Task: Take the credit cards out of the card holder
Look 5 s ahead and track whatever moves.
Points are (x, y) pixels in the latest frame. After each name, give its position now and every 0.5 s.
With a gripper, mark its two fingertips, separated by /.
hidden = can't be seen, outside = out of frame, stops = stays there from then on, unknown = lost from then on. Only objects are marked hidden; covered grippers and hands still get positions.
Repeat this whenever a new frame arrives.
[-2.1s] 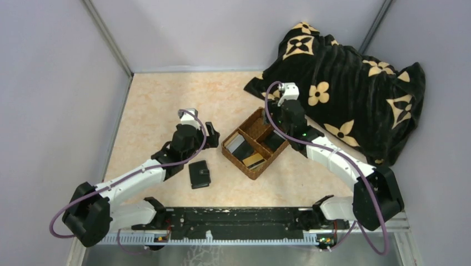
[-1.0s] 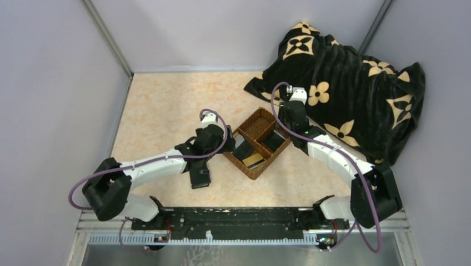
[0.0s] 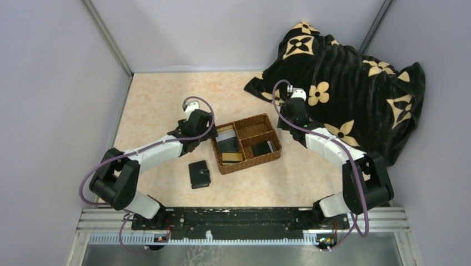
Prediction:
wicker basket with compartments: (247, 143) (244, 143) (244, 142) (244, 140) (241, 132) (238, 127) stops
robot's left gripper: (194, 134)/(213, 129) (199, 124)/(218, 119) (199, 135)/(217, 130) (195, 129)/(212, 123) (194, 123)/(211, 117) (195, 115)/(211, 108) (190, 112)/(207, 104) (200, 142)/(217, 139) (200, 143)/(218, 139) (201, 143)/(220, 139) (196, 137)/(215, 132)
robot's right gripper: (280, 120)/(285, 121) (271, 123)/(282, 123) (266, 123)/(277, 122) (265, 122)/(276, 121) (262, 111)/(273, 111) (262, 110)/(273, 109) (255, 101)/(268, 100) (250, 138)/(250, 138) (249, 151)/(249, 151) (247, 152)/(247, 152) (244, 147)/(244, 147)

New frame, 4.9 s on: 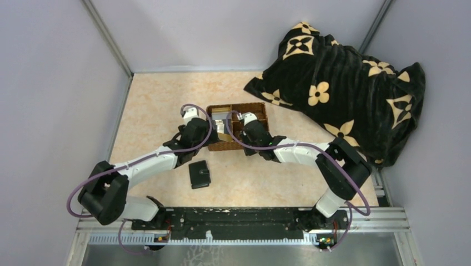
wicker basket with compartments: (238, 127) (236, 123) (235, 120) stops
black card holder: (199, 174) (199, 174) (199, 174) (199, 174) (203, 180) (203, 180) (203, 180) (207, 177) (212, 175) (216, 178) (219, 180)
robot's left gripper: (197, 137)/(215, 132) (194, 131)/(213, 127) (191, 140)/(210, 136) (191, 160)/(209, 155) (192, 171)/(211, 167) (190, 168)/(209, 164) (190, 182)/(209, 176) (196, 181)/(214, 174) (206, 168)/(224, 163) (207, 174)/(225, 175) (216, 172)/(233, 177)
robot's right gripper: (244, 147)/(244, 147) (236, 146)/(236, 146) (230, 140)/(230, 140) (230, 142)/(233, 140) (231, 143)/(236, 141) (233, 145)/(238, 142) (233, 144)/(238, 142) (236, 145)/(241, 143) (240, 147)/(245, 144) (245, 141)/(251, 139) (244, 142)/(252, 139)

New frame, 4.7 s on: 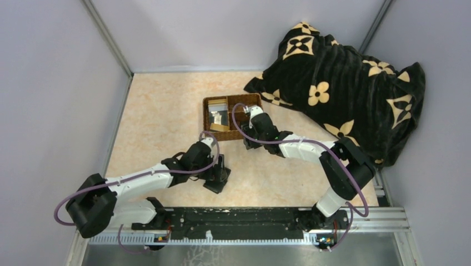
wicker basket with compartments: (234, 118) (234, 118) (234, 118) (234, 118) (234, 118) (234, 118) (234, 118) (234, 115) (234, 112) (235, 108) (235, 106)
black card holder: (217, 179) (221, 182) (224, 183) (225, 183) (233, 174) (236, 167) (234, 163) stops
robot's left gripper: (209, 173)/(226, 176) (220, 172)/(235, 176) (213, 166)/(231, 171) (226, 178)/(239, 187) (237, 167)/(251, 175) (233, 157)/(249, 162) (221, 153)/(238, 158) (207, 150)/(225, 150) (207, 142)/(224, 141) (208, 132)/(225, 130) (209, 132)/(225, 130)
robot's right gripper: (244, 142)/(252, 139) (245, 142)/(253, 140) (247, 141)/(253, 139) (248, 140)/(254, 138) (252, 139)/(257, 137) (258, 130)/(264, 129) (250, 139)/(255, 137) (248, 142)/(253, 140) (247, 133)/(253, 132) (244, 127)/(249, 126) (242, 125)/(247, 124)

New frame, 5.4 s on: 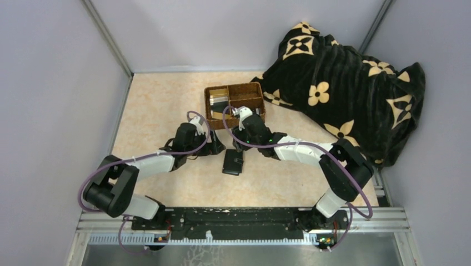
robot's left gripper: (210, 148)/(225, 147) (216, 151)/(232, 151) (216, 147)/(232, 146) (215, 145)/(231, 145) (215, 145)/(231, 145) (214, 146)/(230, 146) (213, 148)/(229, 147) (214, 148)/(230, 147) (214, 148)/(231, 147) (219, 150)/(235, 150) (225, 154)/(234, 155)
robot's right gripper: (234, 143)/(240, 140) (235, 154)/(242, 150) (236, 160)/(243, 156) (235, 163)/(242, 158) (237, 159)/(237, 159) (233, 160)/(238, 156) (230, 158)/(235, 153) (232, 156)/(235, 154) (233, 155)/(233, 155) (235, 157)/(235, 157) (242, 159)/(242, 159)

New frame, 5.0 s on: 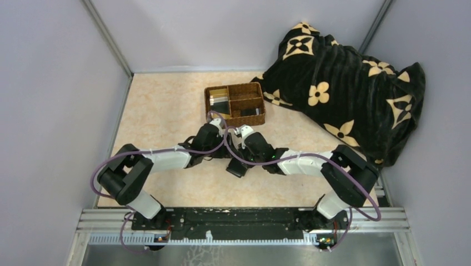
robot's left gripper: (224, 153)/(237, 154) (228, 165)/(228, 165) (225, 159)/(225, 159) (236, 155)/(236, 155) (239, 158)/(239, 158) (242, 156)/(242, 156) (245, 155)/(245, 155) (245, 154)/(245, 154) (241, 154)/(242, 154) (235, 156)/(235, 156) (233, 157)/(233, 157)
robot's right gripper: (242, 159)/(242, 159) (242, 159)/(242, 159) (242, 159)/(242, 159) (242, 159)/(242, 159) (242, 159)/(242, 159) (243, 159)/(243, 159) (245, 161)/(245, 161) (251, 167)/(251, 167) (256, 169)/(259, 168) (246, 159)/(246, 159) (247, 165)/(247, 165)

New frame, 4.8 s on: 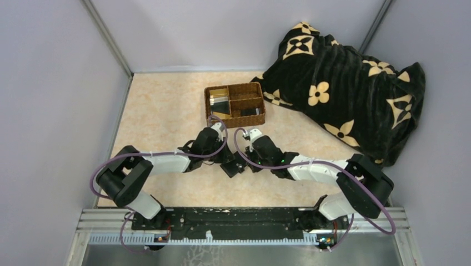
robot's left gripper: (234, 157)/(234, 157) (232, 156)/(232, 156) (227, 154)/(228, 154) (225, 153)/(226, 153) (219, 153)/(220, 153) (221, 155)/(222, 155) (225, 162)/(226, 162) (234, 169)/(235, 169) (235, 169)/(236, 169) (238, 169)/(239, 169) (219, 170)/(221, 170)
robot's right gripper: (247, 163)/(247, 163) (245, 162)/(245, 162) (233, 157)/(233, 157) (242, 171)/(242, 171) (243, 174)/(243, 174) (242, 171)/(242, 171) (244, 167)/(244, 167) (248, 160)/(248, 160) (248, 160)/(248, 160) (239, 162)/(239, 162) (236, 168)/(236, 168)

